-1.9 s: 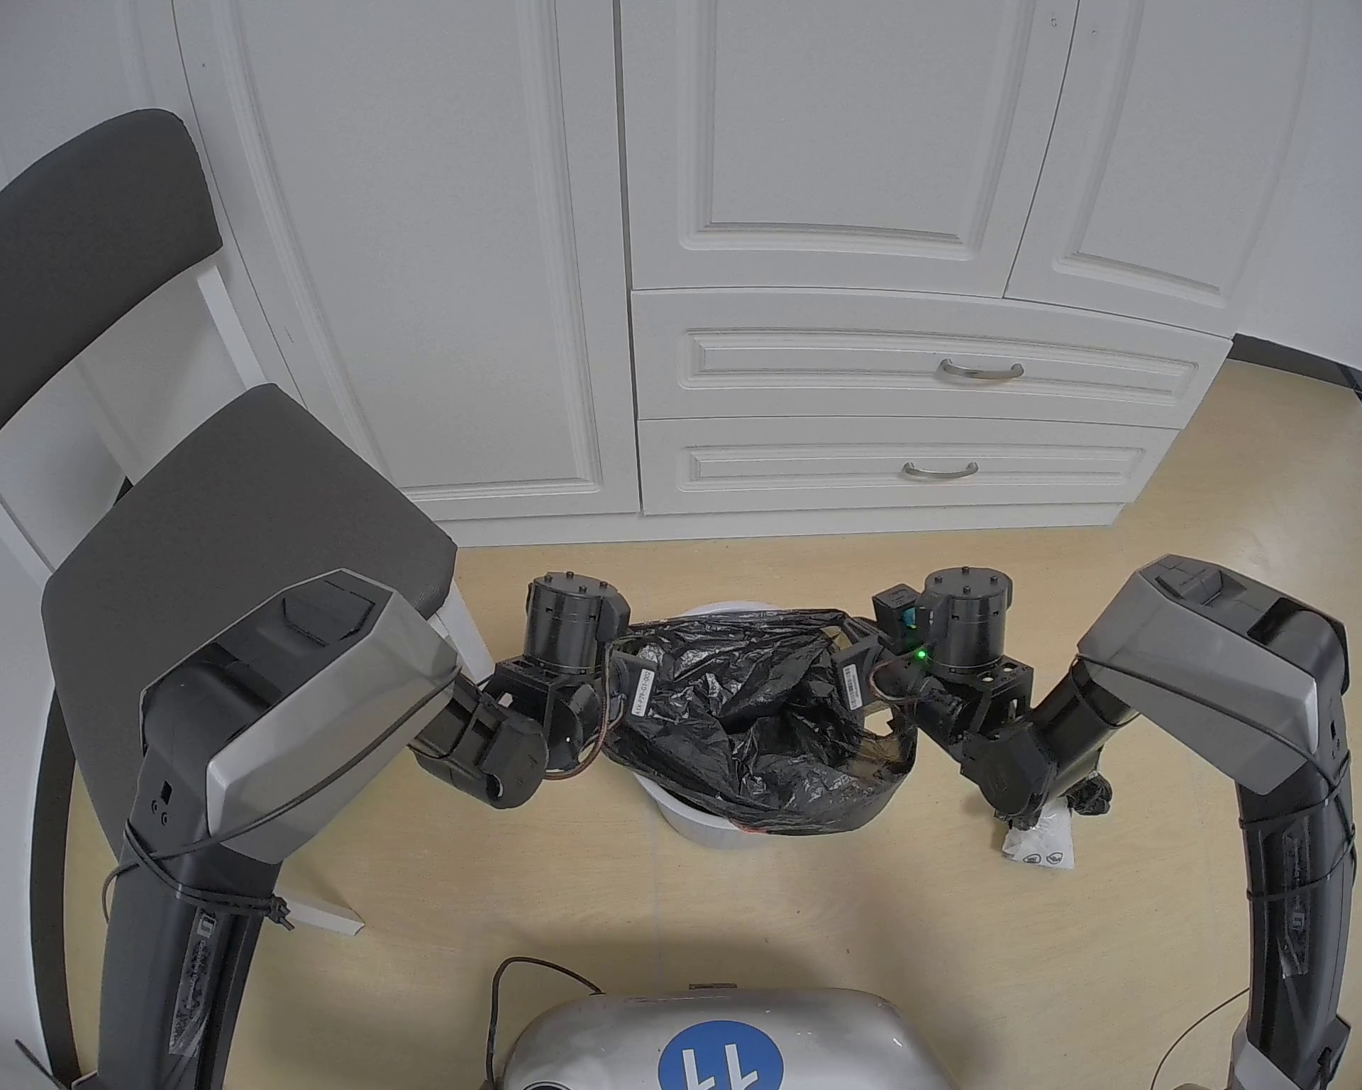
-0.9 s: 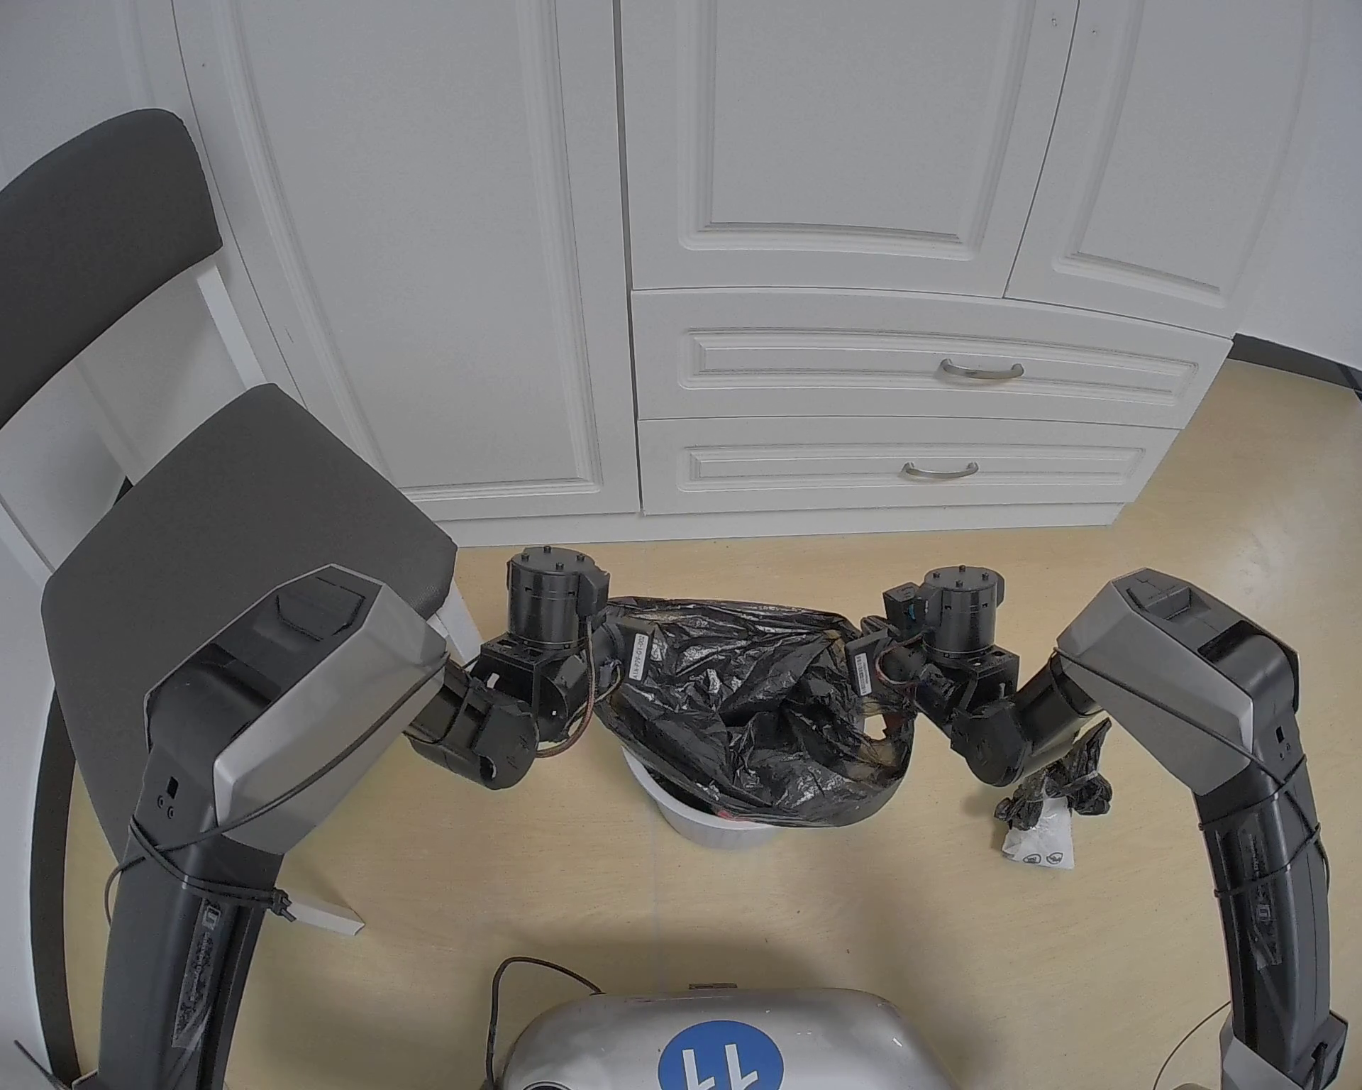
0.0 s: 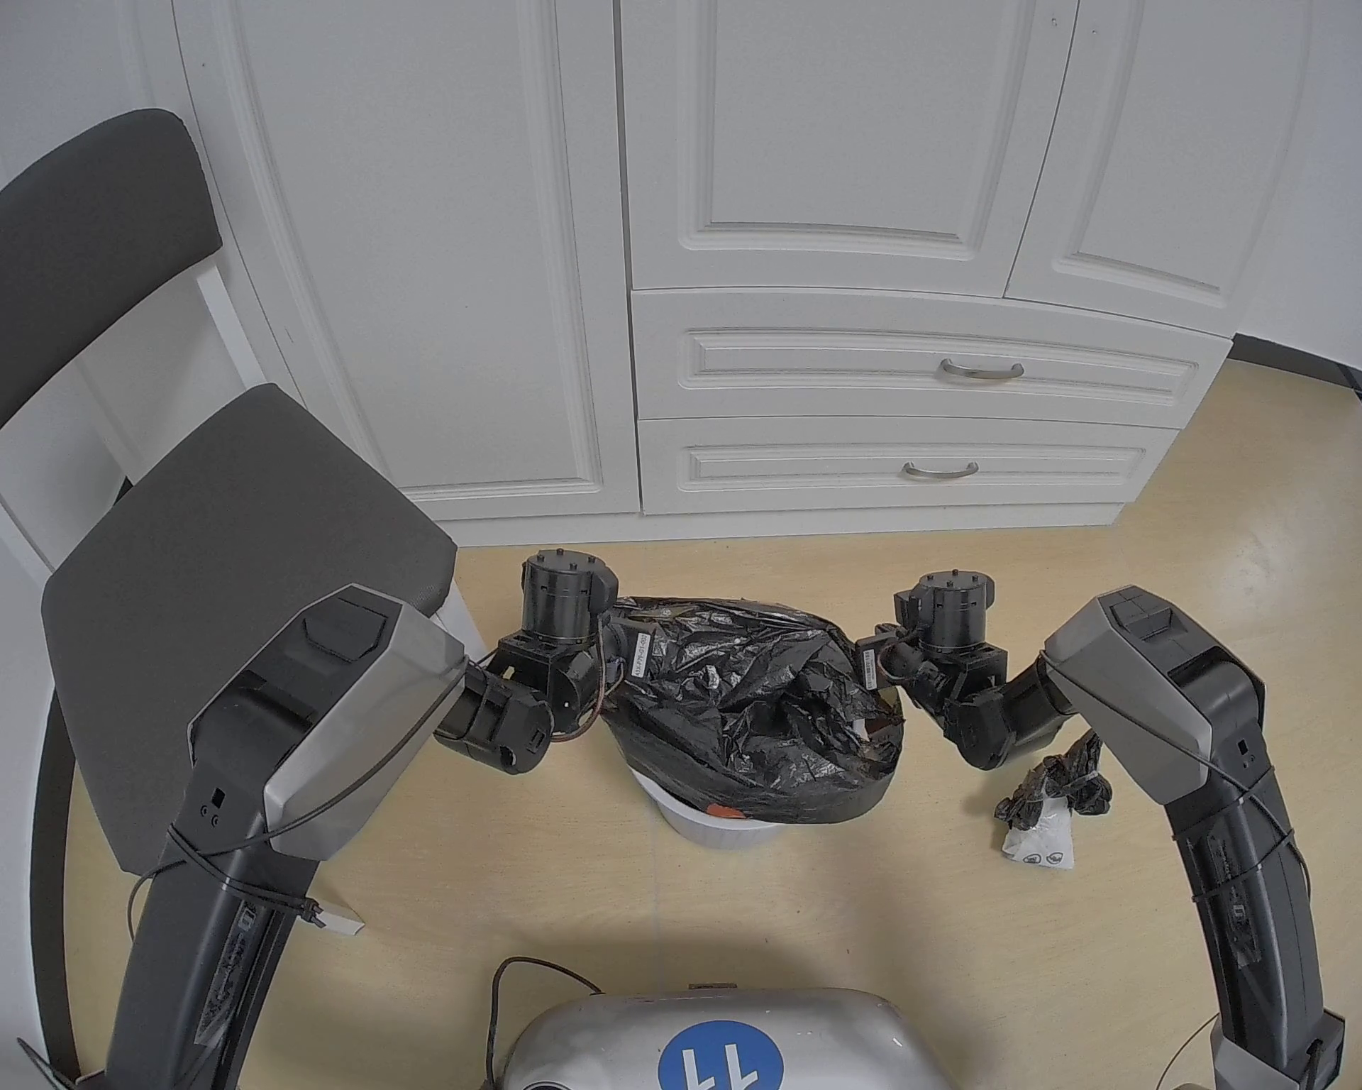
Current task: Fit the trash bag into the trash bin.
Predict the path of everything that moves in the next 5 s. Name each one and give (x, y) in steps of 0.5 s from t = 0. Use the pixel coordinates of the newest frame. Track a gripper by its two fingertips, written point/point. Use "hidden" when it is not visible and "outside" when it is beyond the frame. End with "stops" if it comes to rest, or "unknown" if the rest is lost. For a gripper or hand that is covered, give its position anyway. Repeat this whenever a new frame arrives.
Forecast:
robot's left gripper: (613, 618)/(618, 619) (607, 615)/(612, 617) (607, 610)/(611, 611) (606, 609)/(611, 610) (608, 599)/(613, 600) (618, 591)/(622, 592) (616, 611)/(622, 612) (592, 634)/(597, 635) (610, 616)/(615, 618) (599, 613)/(604, 614) (592, 645)/(597, 646)
robot's right gripper: (879, 629)/(884, 628) (879, 628)/(883, 627) (869, 594)/(874, 595) (858, 630)/(862, 631) (866, 662)/(870, 662) (860, 665)/(864, 665) (852, 658)/(856, 658) stops

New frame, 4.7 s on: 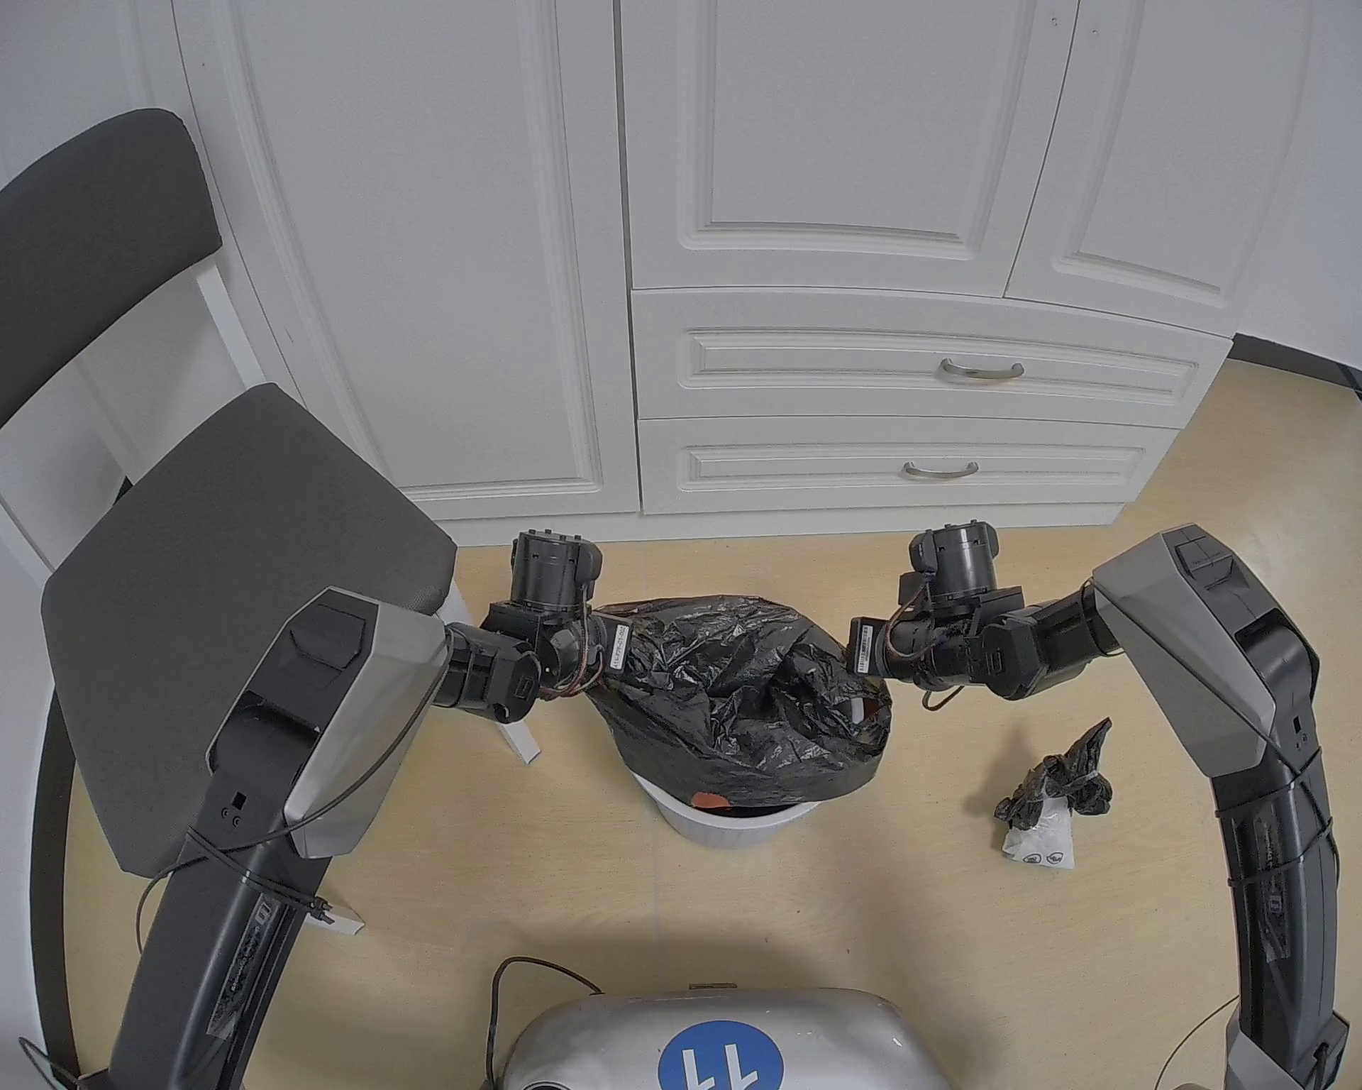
robot's left gripper: (595, 626)/(600, 627) (590, 662)/(595, 663) (598, 697)/(603, 697) (578, 700)/(583, 701) (560, 716)/(565, 717) (550, 708)/(556, 709) (545, 729)/(551, 732) (546, 737)/(552, 739) (550, 740)/(556, 742) (549, 752)/(555, 754) (543, 757)/(549, 759)
robot's right gripper: (850, 651)/(854, 652) (852, 663)/(856, 663) (852, 695)/(856, 695) (873, 683)/(877, 682) (887, 655)/(892, 653) (764, 716)/(769, 715) (754, 821)/(759, 818) (771, 847)/(775, 844) (811, 814)/(815, 812) (853, 742)/(858, 741) (864, 663)/(868, 664)

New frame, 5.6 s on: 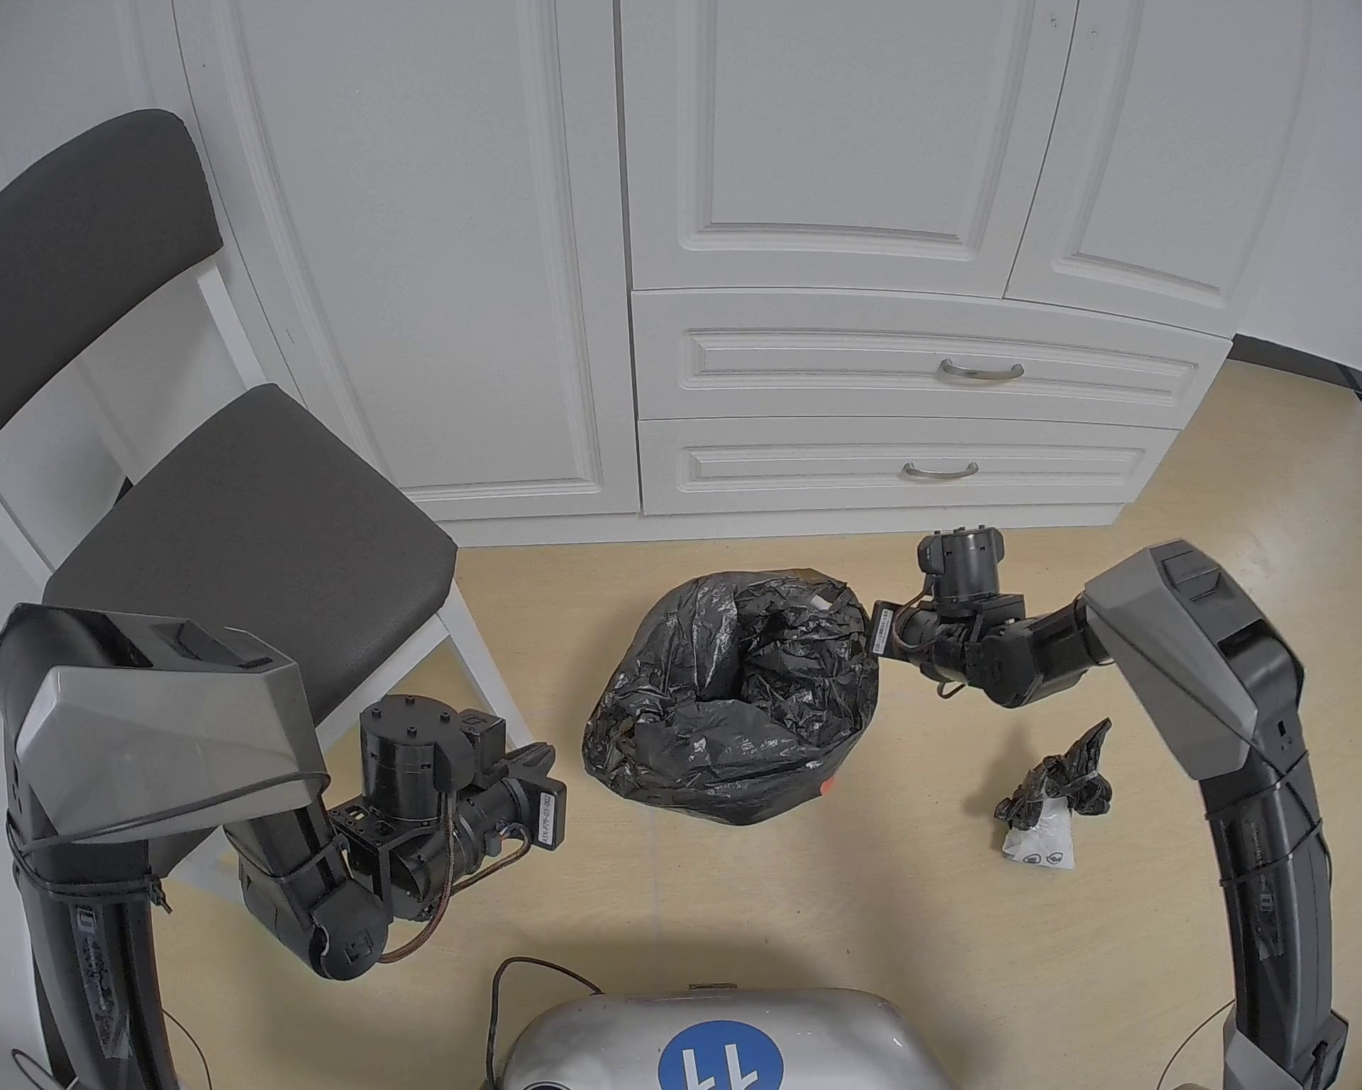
robot's right gripper: (886, 626)/(890, 627) (883, 643)/(961, 637) (874, 701)/(944, 657) (857, 703)/(930, 670) (856, 714)/(929, 684) (860, 685)/(935, 660) (879, 672)/(955, 645) (884, 692)/(957, 664) (876, 708)/(948, 682) (884, 703)/(957, 678) (884, 743)/(945, 690)

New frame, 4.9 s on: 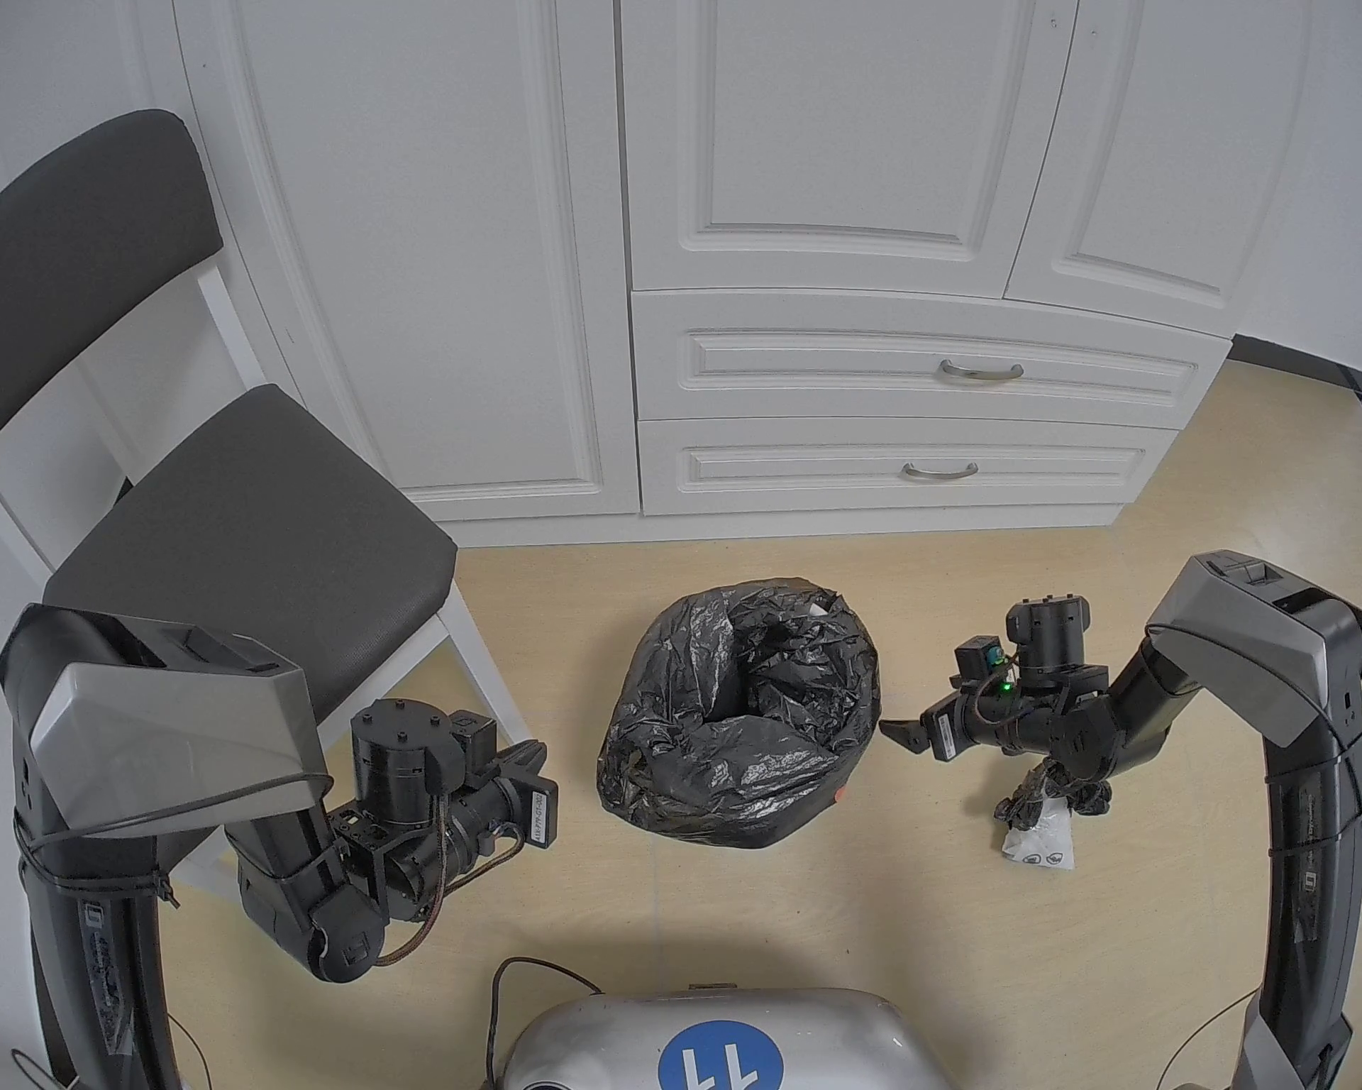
robot's right gripper: (885, 724)/(952, 682) (854, 762)/(907, 698) (839, 750)/(889, 690) (871, 715)/(874, 712) (867, 753)/(883, 731) (871, 746)/(899, 707) (863, 630)/(893, 645) (834, 624)/(867, 643) (849, 634)/(851, 635) (864, 636)/(866, 637) (858, 668)/(860, 668)

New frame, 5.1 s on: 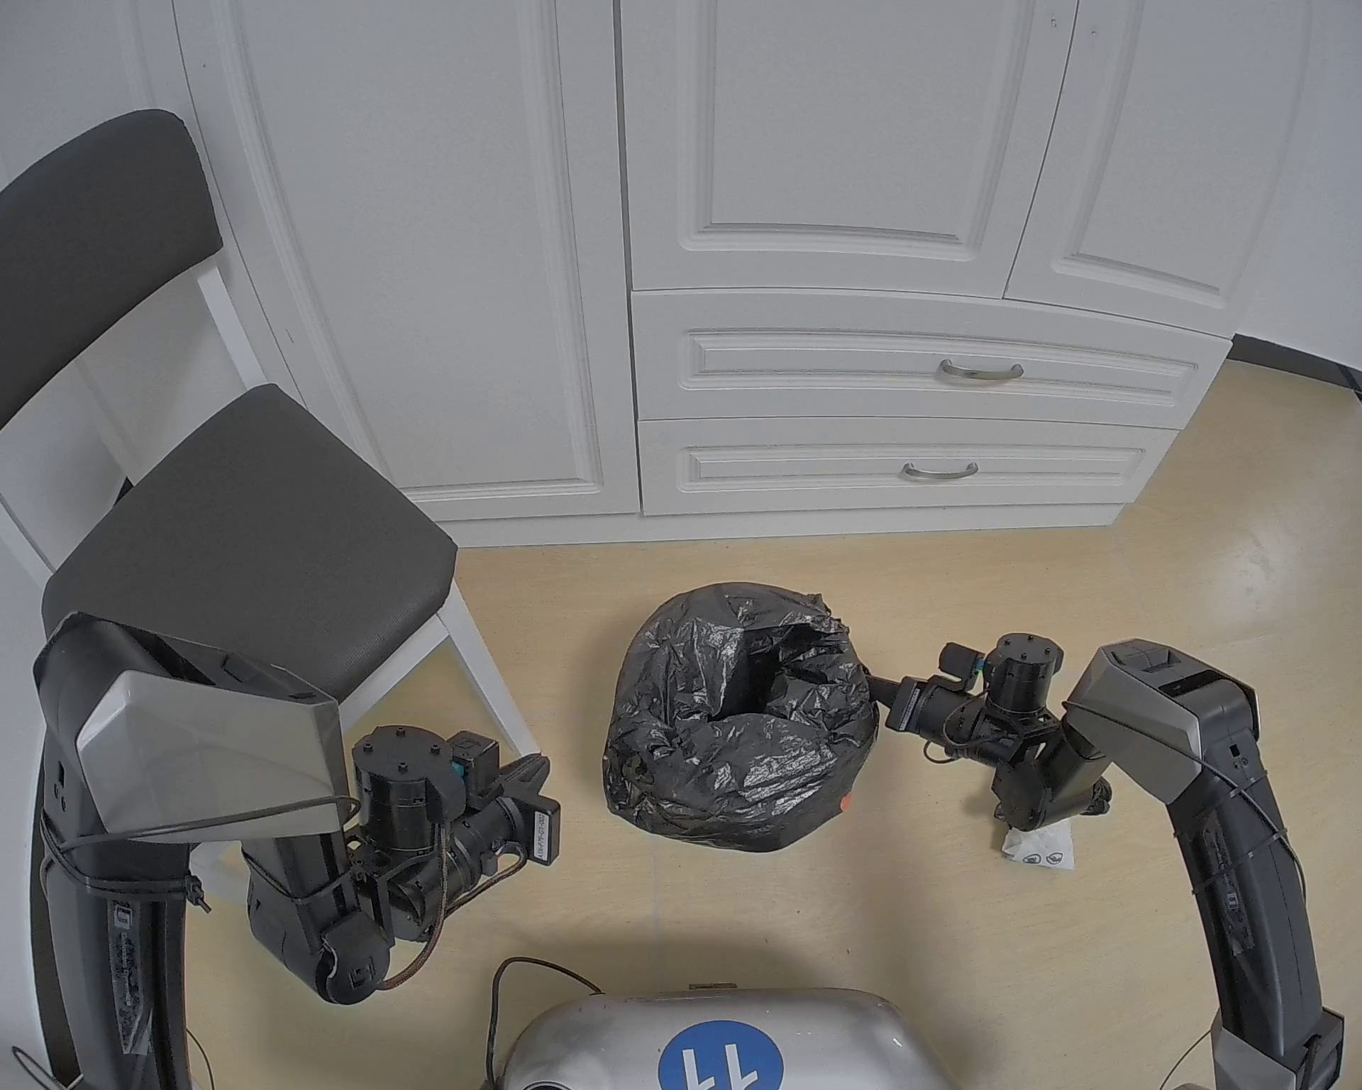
robot's left gripper: (539, 767)/(545, 769) (540, 768)/(545, 770) (538, 768)/(543, 770) (534, 755)/(540, 757) (533, 749)/(539, 751) (509, 767)/(515, 769) (492, 783)/(498, 784) (490, 787)/(495, 789) (489, 784)/(494, 786) (487, 780)/(492, 781) (501, 774)/(507, 776)
robot's right gripper: (853, 678)/(855, 678) (836, 686)/(838, 686) (835, 679)/(852, 678) (866, 653)/(915, 641) (832, 620)/(837, 619) (691, 617)/(695, 615) (692, 684)/(697, 682) (746, 761)/(750, 758) (768, 762)/(770, 758) (775, 718)/(778, 714) (714, 683)/(718, 681)

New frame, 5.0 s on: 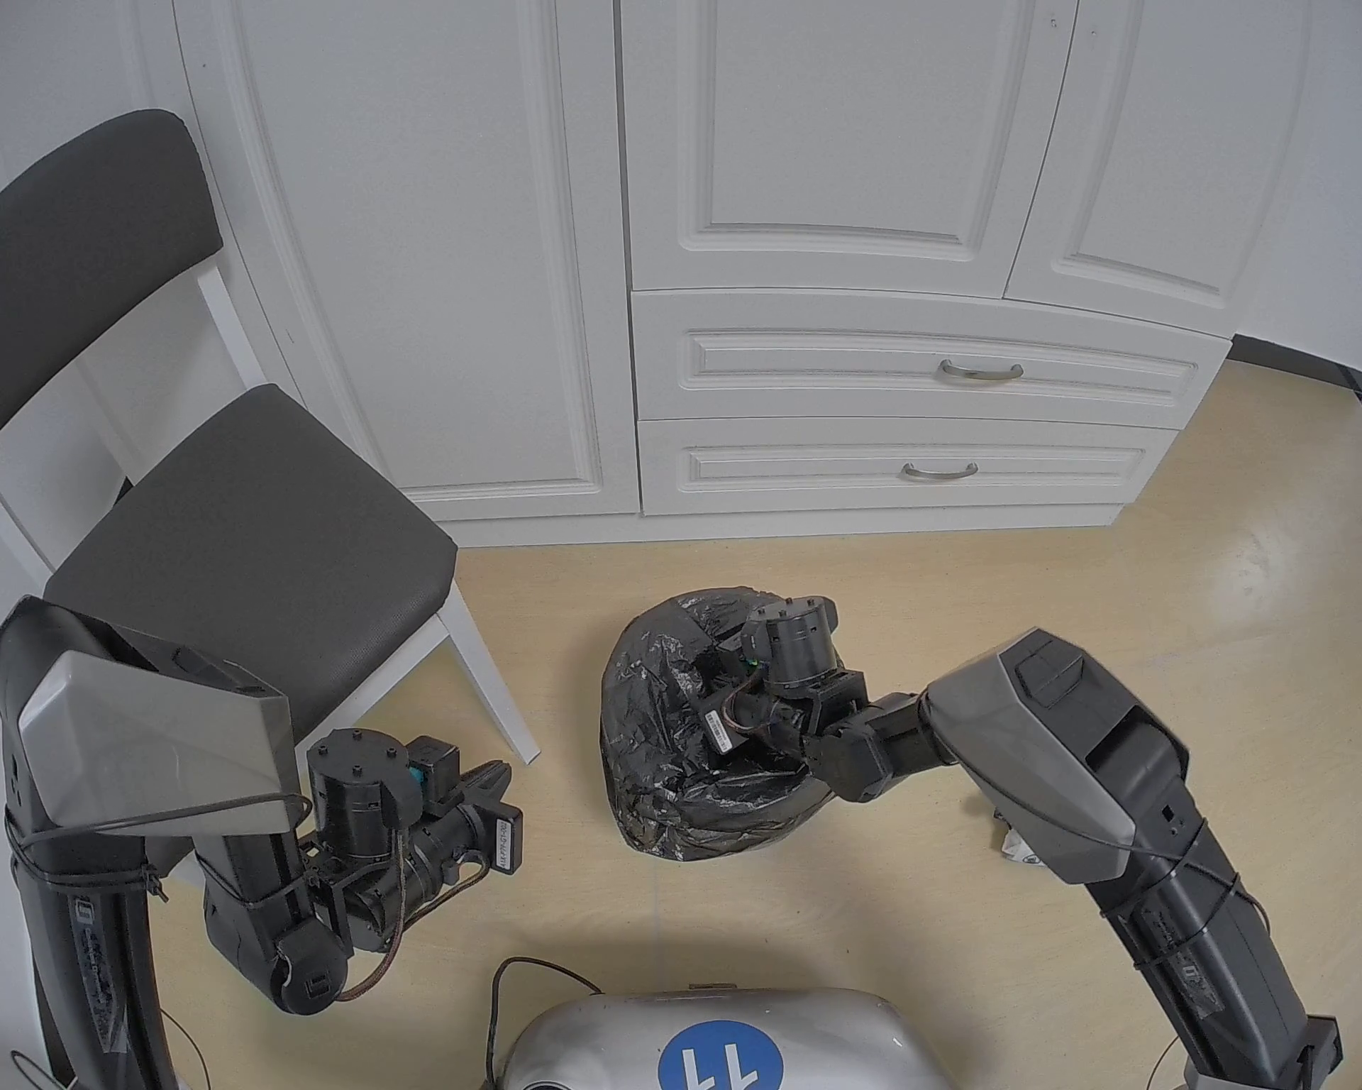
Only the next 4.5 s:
robot's left gripper: (501, 774)/(507, 776) (506, 776)/(511, 777) (505, 772)/(511, 774) (502, 766)/(507, 768) (502, 765)/(508, 767) (502, 765)/(508, 767) (484, 711)/(490, 712) (484, 655)/(490, 658) (438, 606)/(445, 609) (328, 545)/(422, 575)
robot's right gripper: (714, 683)/(718, 681) (694, 668)/(698, 667) (686, 646)/(690, 645) (694, 640)/(698, 638) (747, 727)/(751, 724) (763, 722)/(767, 719) (862, 678)/(866, 675) (1077, 607)/(1082, 606) (1140, 639)/(1227, 615) (1184, 601)/(1270, 591)

